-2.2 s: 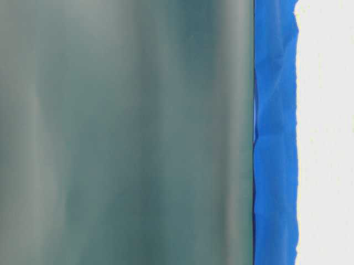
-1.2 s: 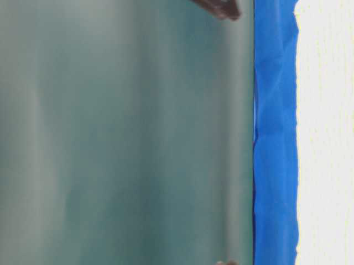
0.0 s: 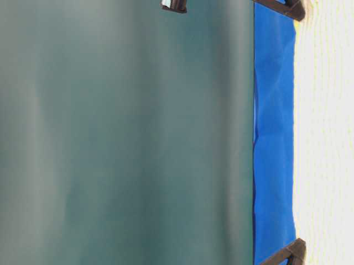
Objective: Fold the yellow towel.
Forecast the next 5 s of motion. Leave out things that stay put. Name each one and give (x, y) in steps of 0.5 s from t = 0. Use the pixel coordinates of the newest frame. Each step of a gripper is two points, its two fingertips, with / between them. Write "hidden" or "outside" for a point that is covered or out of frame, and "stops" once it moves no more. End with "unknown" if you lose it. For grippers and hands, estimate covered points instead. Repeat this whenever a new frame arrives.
yellow checked towel: (324, 132) (317, 131) (312, 131) (319, 132) (344, 135) (347, 131) stops
left gripper: (303, 241)/(301, 240) (289, 246)/(287, 244) (278, 250)/(276, 248) outside outside outside outside outside outside outside outside
right gripper: (302, 19)/(300, 19) (286, 20)/(283, 21) (274, 19)/(271, 20) (284, 9)/(280, 10) outside outside outside outside outside outside outside

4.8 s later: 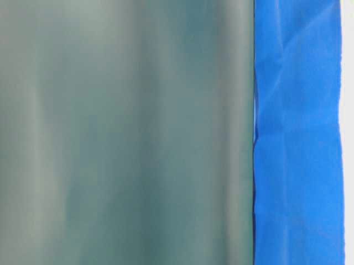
yellow checked towel: (347, 128) (347, 131) (328, 124) (306, 129) (296, 140) (293, 138) (290, 82) (286, 49) (296, 62) (305, 78) (311, 102)
left gripper: outside outside outside outside outside (258, 199)/(253, 196) (257, 64)/(250, 62) (272, 2)/(264, 1) (313, 6)/(303, 3) (345, 25)/(335, 20) (350, 92)/(345, 87)
right gripper: outside outside outside outside (225, 23)/(221, 25) (208, 61)/(205, 62) (200, 80)/(198, 81) (203, 80)/(201, 82) (209, 86)/(206, 88) (215, 97)/(212, 100) (225, 129)/(222, 131)

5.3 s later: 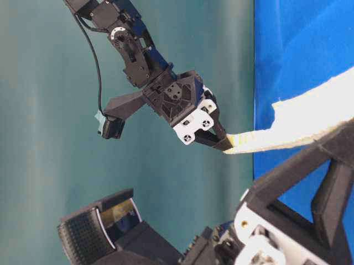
yellow checked towel: (315, 116) (306, 133) (316, 144) (316, 144) (316, 144) (316, 144) (316, 144) (315, 143) (314, 143) (306, 136) (300, 132)
left gripper: (353, 131)/(351, 126) (353, 169)/(351, 156) (251, 245)/(243, 239) (208, 251)/(201, 247) (222, 235)/(216, 230) (248, 207)/(243, 204) (274, 178)/(270, 177) (282, 166)/(279, 166) (280, 164)/(278, 163) (265, 160)/(263, 159) (255, 159)/(253, 157)
right gripper: (231, 147)/(228, 149) (233, 159)/(229, 143) (210, 126)/(207, 115) (209, 76)/(204, 77) (205, 78)/(200, 80) (239, 94)/(235, 93) (273, 110)/(269, 106) (283, 114)/(281, 111) (280, 111)/(278, 112) (261, 105)/(258, 107) (248, 99)/(245, 101)

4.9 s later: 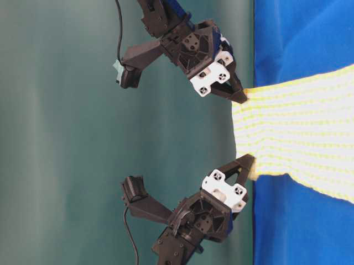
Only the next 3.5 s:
yellow checked towel: (300, 131) (303, 134) (315, 135) (327, 136) (337, 136) stops
left gripper: (253, 157)/(251, 156) (265, 167)/(261, 164) (296, 183)/(294, 179) (328, 199)/(327, 194) (353, 212)/(353, 206) outside outside outside
right gripper: (245, 100)/(242, 102) (262, 96)/(258, 98) (295, 86)/(292, 89) (327, 76)/(325, 80) (353, 68)/(352, 73) outside outside outside

